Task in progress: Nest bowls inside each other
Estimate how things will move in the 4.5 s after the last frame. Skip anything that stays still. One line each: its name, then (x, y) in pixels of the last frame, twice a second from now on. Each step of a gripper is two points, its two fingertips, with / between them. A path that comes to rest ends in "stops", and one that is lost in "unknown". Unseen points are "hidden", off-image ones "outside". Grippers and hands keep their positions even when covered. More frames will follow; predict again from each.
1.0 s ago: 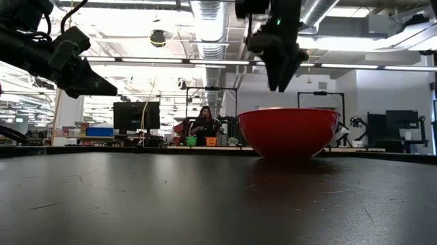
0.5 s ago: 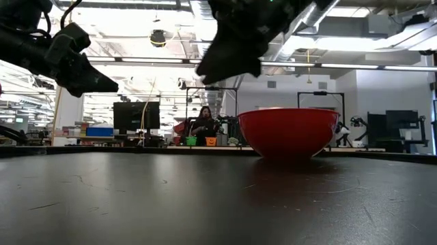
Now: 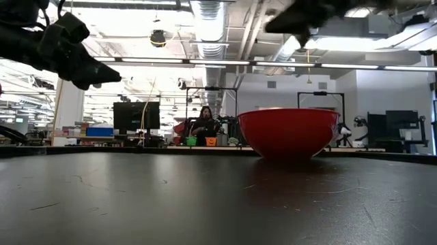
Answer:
left gripper: (122, 77)/(120, 81) (120, 79)/(119, 83) (120, 81)/(119, 85) (116, 89)/(115, 93) (101, 116)/(99, 120) stops
right gripper: (265, 27)/(266, 31) (315, 67)/(315, 72) (327, 97)/(329, 101) (337, 125)/(339, 129) stops

